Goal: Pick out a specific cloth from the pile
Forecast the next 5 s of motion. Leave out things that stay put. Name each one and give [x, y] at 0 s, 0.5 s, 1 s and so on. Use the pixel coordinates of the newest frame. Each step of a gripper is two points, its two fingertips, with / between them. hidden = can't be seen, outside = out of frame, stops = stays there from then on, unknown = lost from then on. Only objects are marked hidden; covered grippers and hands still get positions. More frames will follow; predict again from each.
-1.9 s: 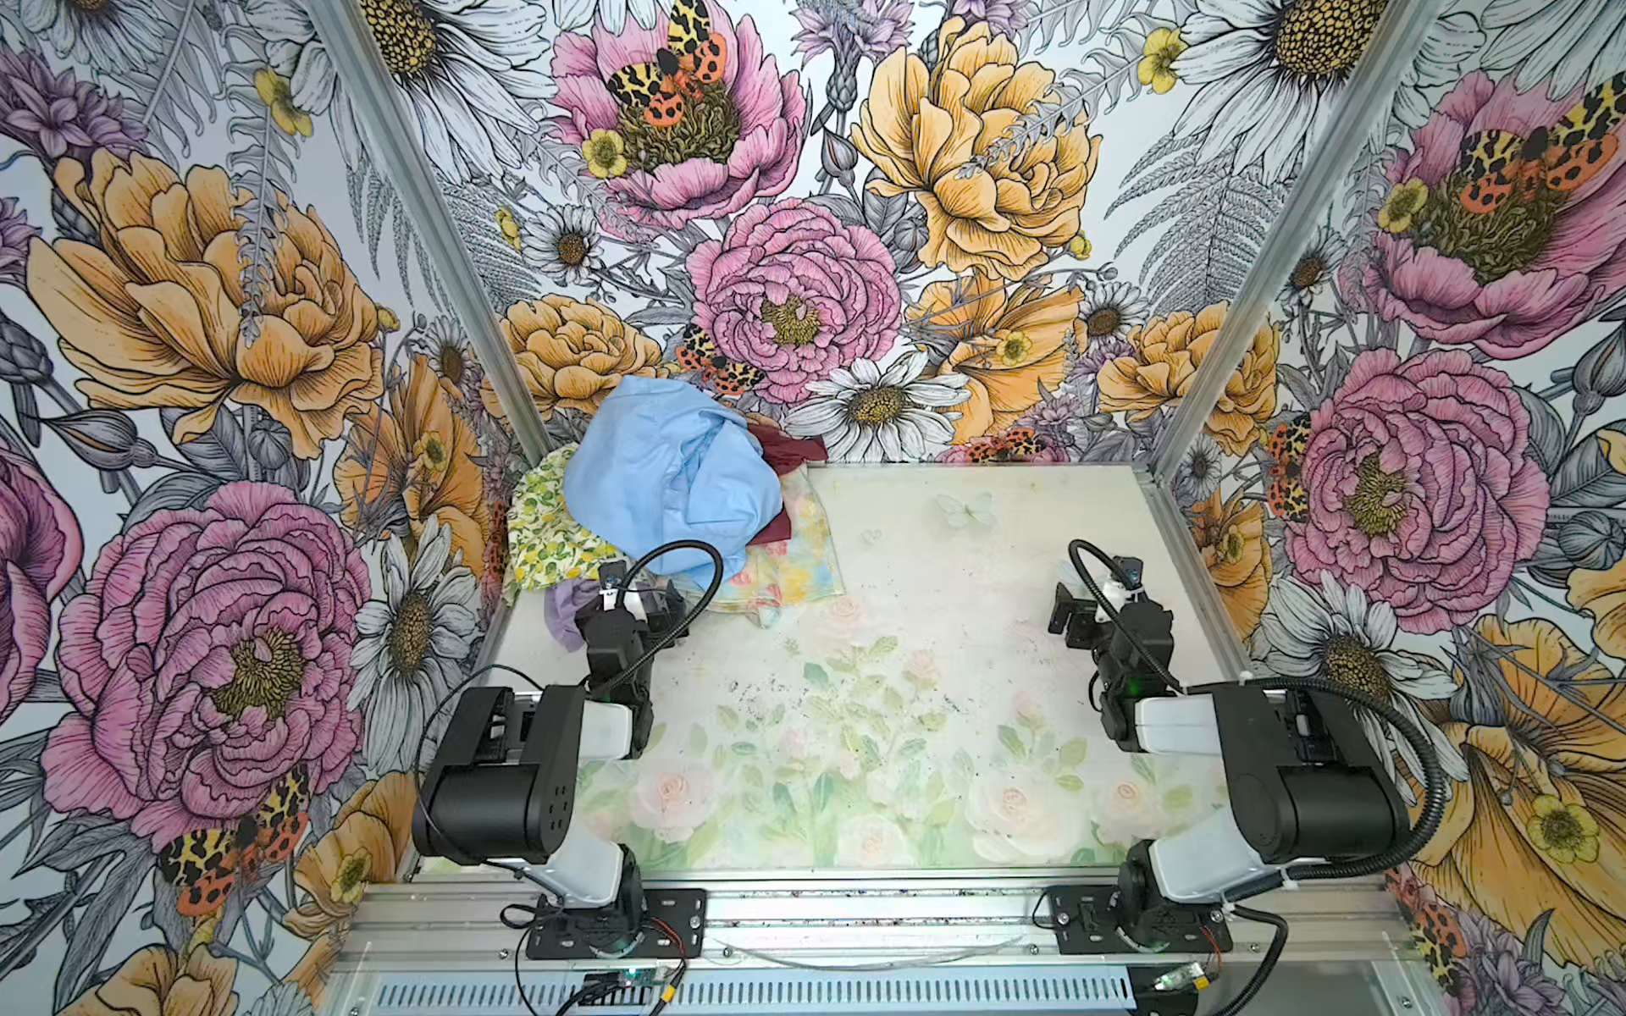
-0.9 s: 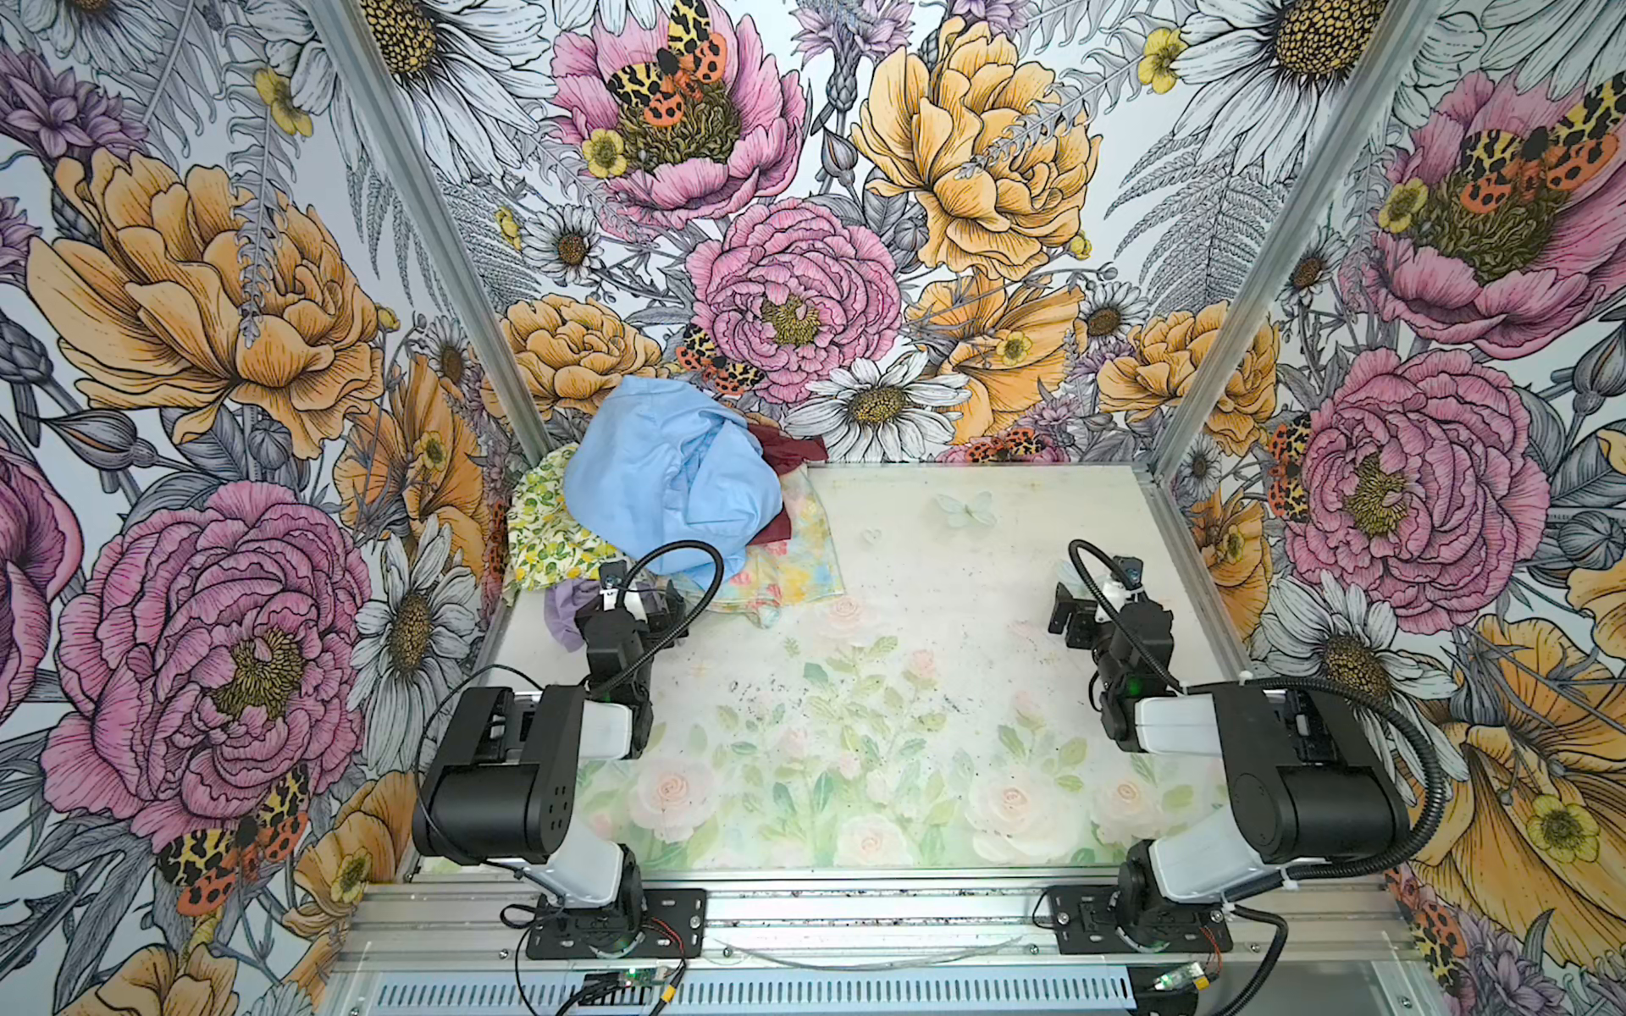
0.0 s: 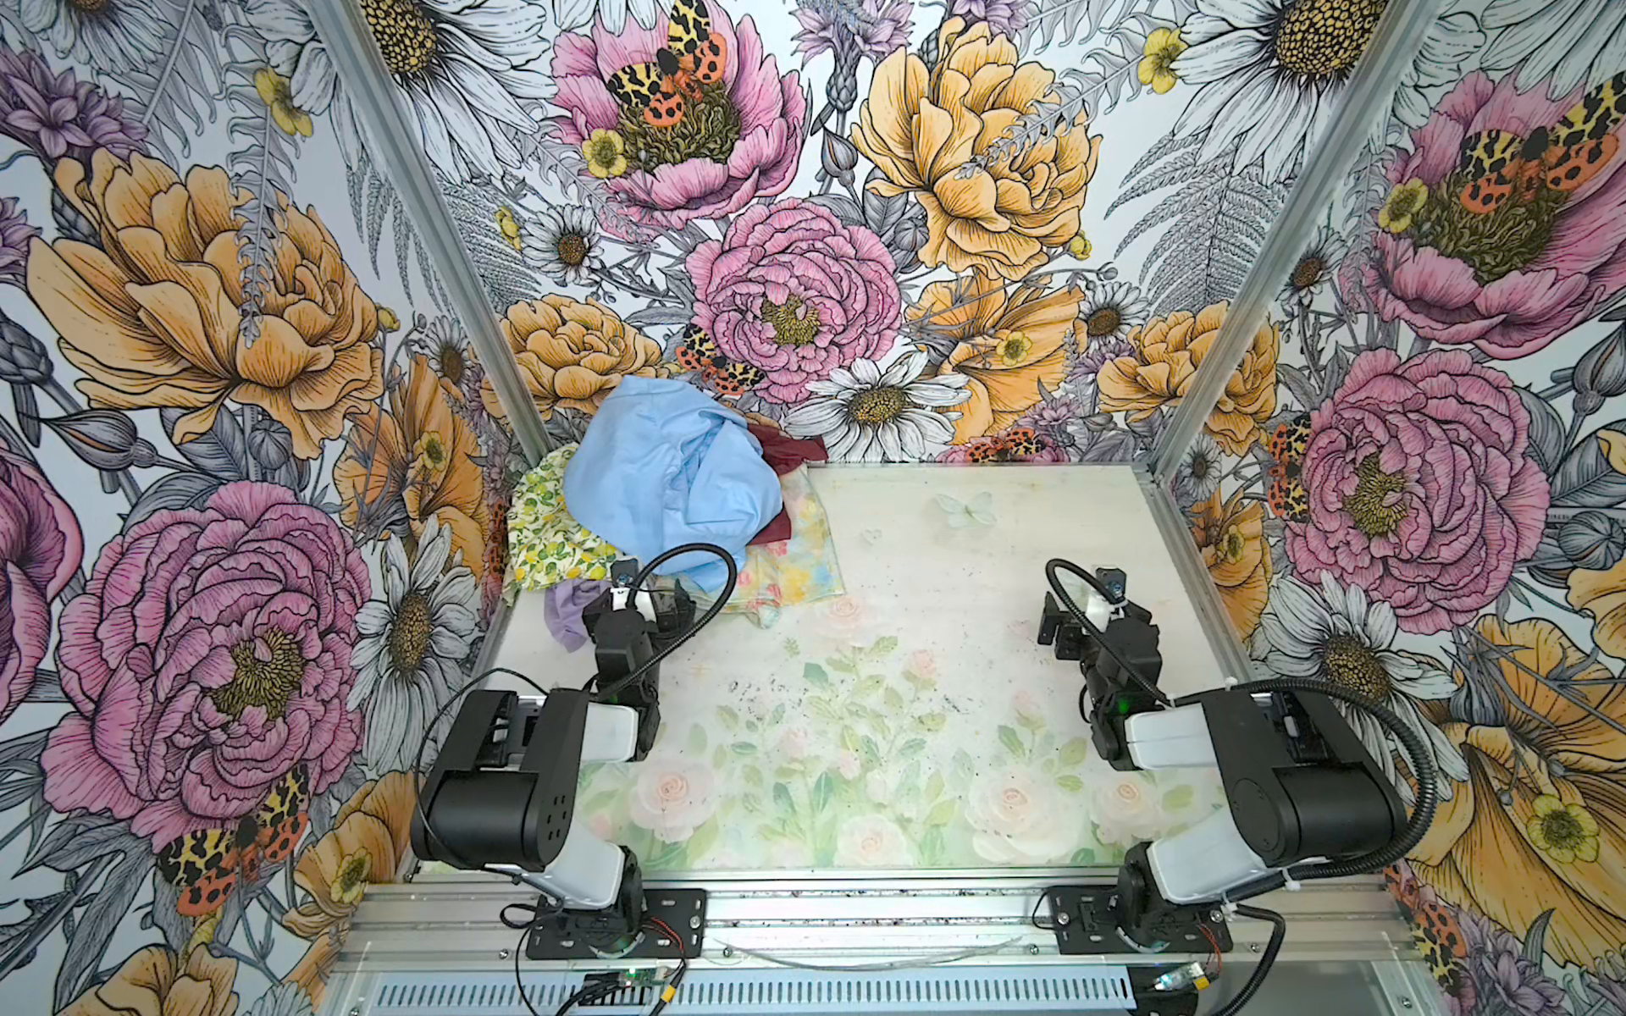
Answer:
robot's left gripper: [614, 591]/[678, 584] [607, 583]/[674, 575] [621, 528]/[690, 520] [656, 533]/[724, 529] [699, 539]/[761, 542] stops
robot's right gripper: [1049, 595]/[1115, 599] [1069, 587]/[1140, 597] [1057, 546]/[1133, 557] [910, 502]/[968, 512] [825, 506]/[857, 527] [788, 519]/[809, 539] [778, 517]/[792, 532] [774, 517]/[785, 530] [784, 541]/[796, 554] [771, 507]/[781, 521] [782, 534]/[794, 548]

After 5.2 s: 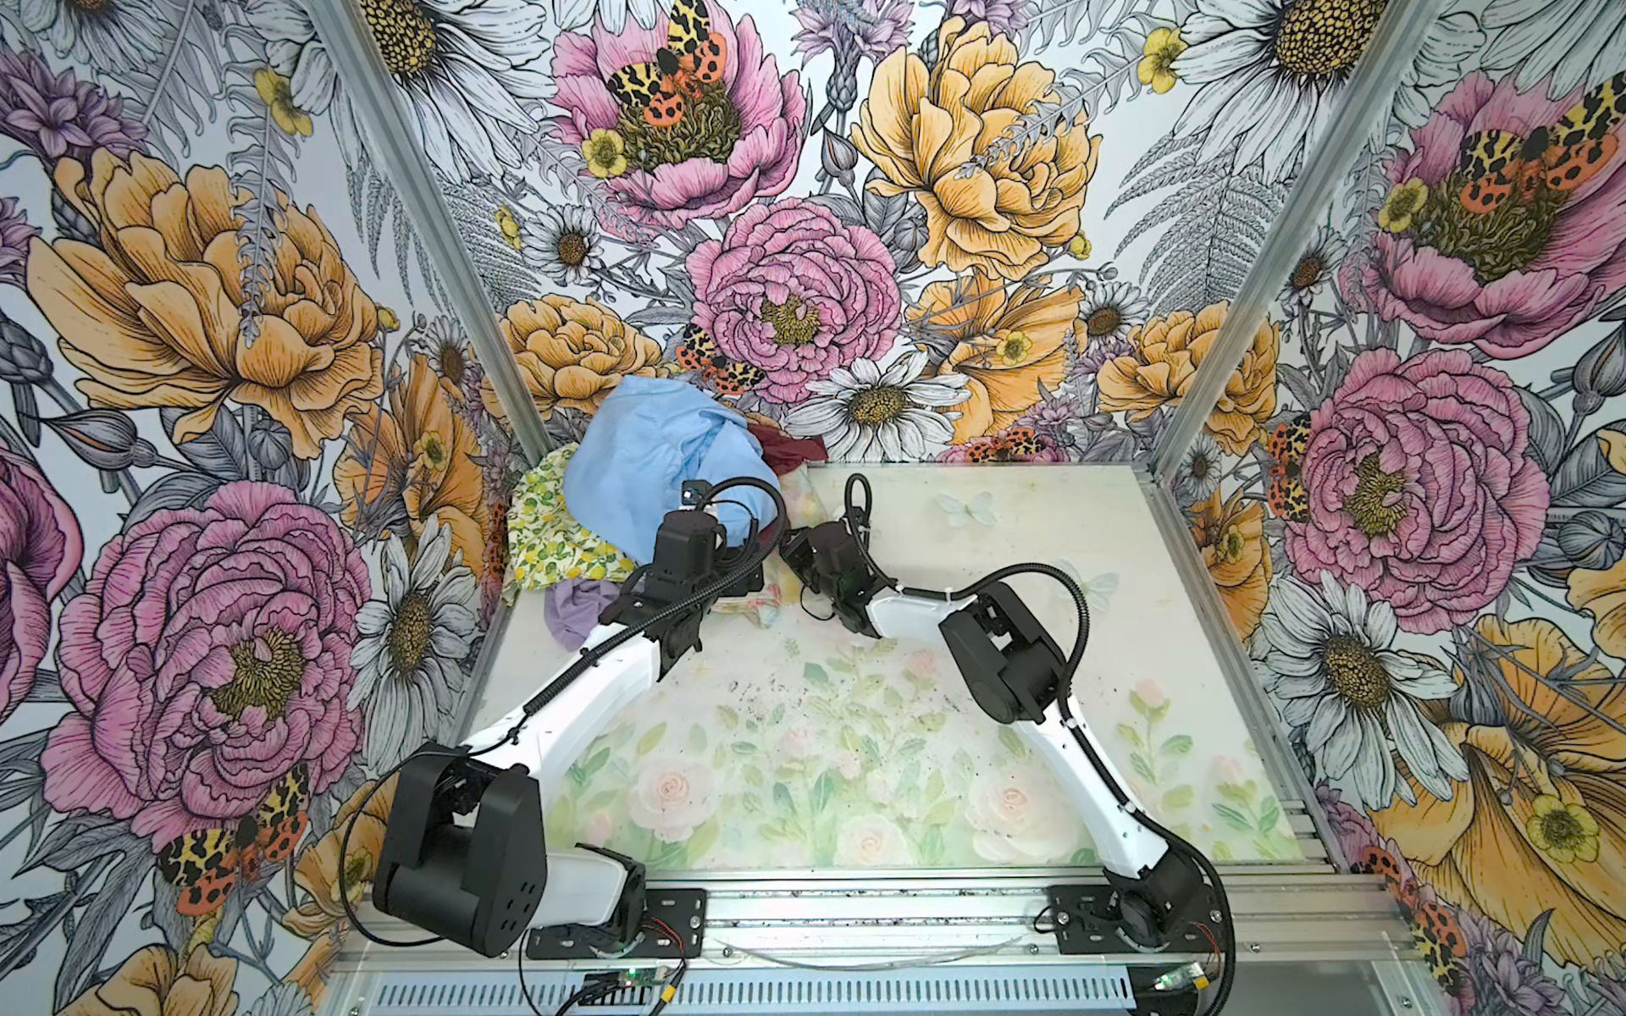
maroon cloth: [762, 475] [762, 475] [764, 474] [767, 464] [771, 446] [794, 451] [815, 457] [844, 457] [844, 458] [832, 462] [834, 469]
light blue cloth: [671, 478] [671, 478] [671, 477] [671, 475] [666, 482] [671, 496] [673, 501] [678, 503] [678, 509] stops
robot's left gripper: [695, 548]/[755, 546] [696, 549]/[756, 548] [696, 549]/[756, 548] [684, 548]/[745, 545] [641, 536]/[703, 523] [673, 541]/[735, 536] [754, 526]/[815, 540] [842, 474]/[844, 474] [823, 397]/[825, 398] [815, 353]/[817, 353] [824, 356]/[826, 356]
robot's right gripper: [783, 531]/[794, 544] [773, 510]/[780, 520] [784, 532]/[785, 533] [782, 478]/[784, 479] [770, 310]/[771, 311] [800, 353]/[802, 354] [851, 367]/[853, 367] [895, 389]/[896, 390] [921, 429]/[923, 430] [895, 484]/[931, 479] [843, 528]/[890, 504]

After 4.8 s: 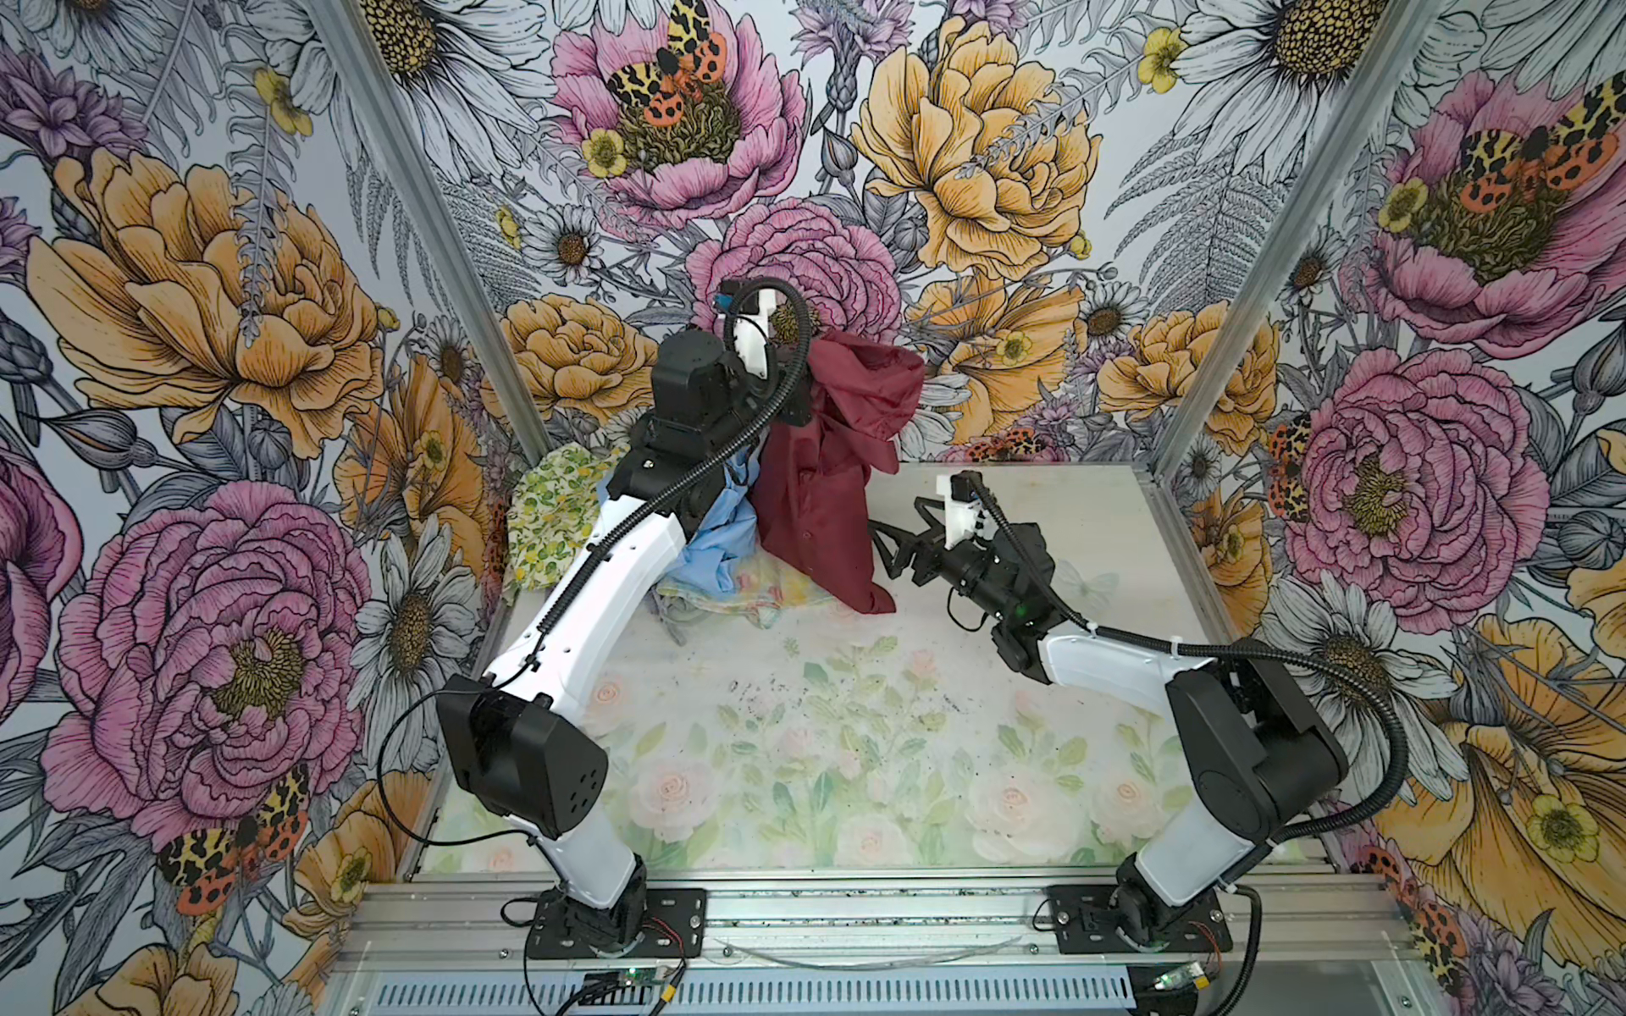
maroon cloth: [831, 467] [838, 469] [835, 466] [843, 464] [885, 470] [970, 490] [1095, 507] [1183, 526] [1094, 568] [1089, 620] [1090, 629]
robot's left gripper: [820, 351]/[821, 351] [834, 356]/[836, 357] [828, 355]/[830, 355] [785, 395]/[786, 395] [821, 437]/[823, 437] [917, 458]/[919, 458] [1054, 439]/[1056, 440] [1131, 452]/[1133, 452] [1018, 496]/[1019, 496] [1038, 581]/[1039, 581] [1044, 603]/[1050, 602]
robot's right gripper: [868, 524]/[913, 503] [810, 525]/[860, 506] [808, 485]/[827, 481] [864, 445]/[866, 445] [933, 402]/[935, 402] [1049, 370]/[1051, 370] [1211, 370]/[1213, 370] [1292, 373]/[1295, 374] [1153, 432]/[1156, 433] [1106, 536]/[1107, 537] [1105, 550]/[1107, 551]

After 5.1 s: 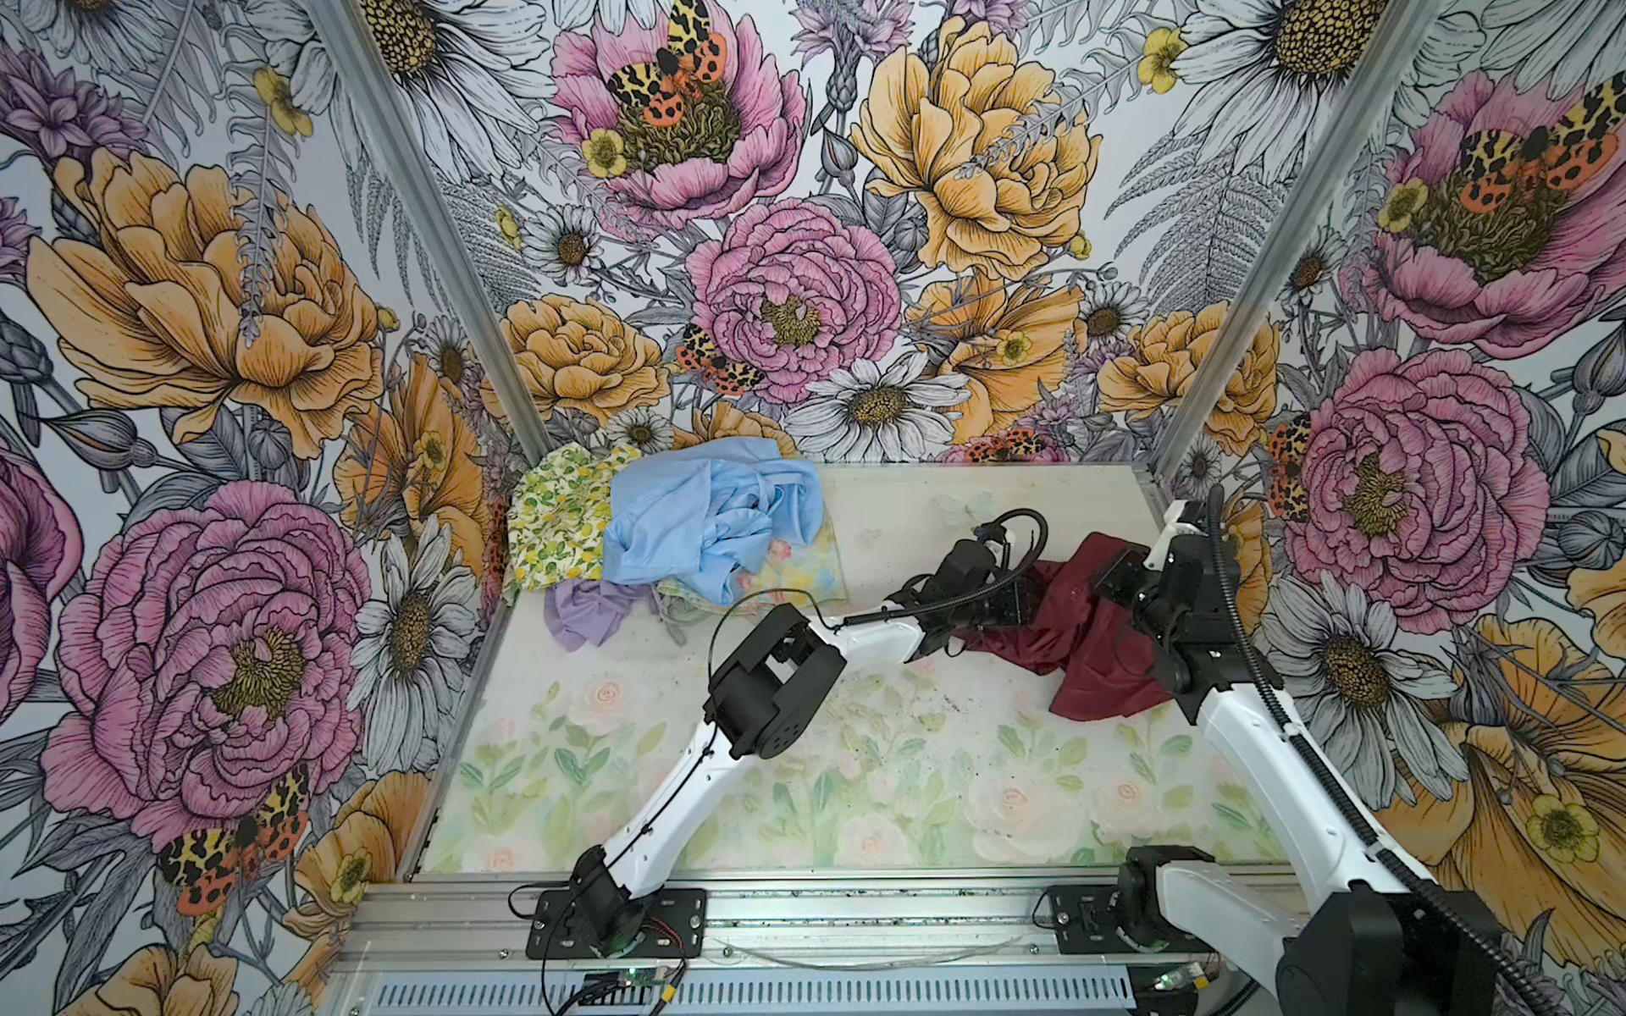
maroon cloth: [1090, 630] [1079, 617] [1062, 609] [1042, 615] [1045, 619] [1068, 641] [1100, 665] stops
robot's left gripper: [1035, 598]/[1052, 597] [1026, 542]/[1067, 539] [925, 519]/[961, 508] [860, 522]/[903, 514] [831, 566]/[879, 558] [824, 569]/[872, 561] [812, 571]/[861, 562] [761, 560]/[817, 550] [711, 553]/[773, 544] [617, 542]/[687, 527] [599, 574]/[665, 558]
robot's right gripper: [1108, 549]/[1110, 550] [1126, 546]/[1128, 547] [1077, 495]/[1079, 495] [978, 566]/[982, 566] [973, 581]/[1009, 591] [1023, 602]/[1055, 627] [1064, 611]/[1088, 645] [1062, 572]/[1103, 621] [1083, 529]/[1135, 575] [1095, 520]/[1166, 546] [1065, 568]/[1134, 576]

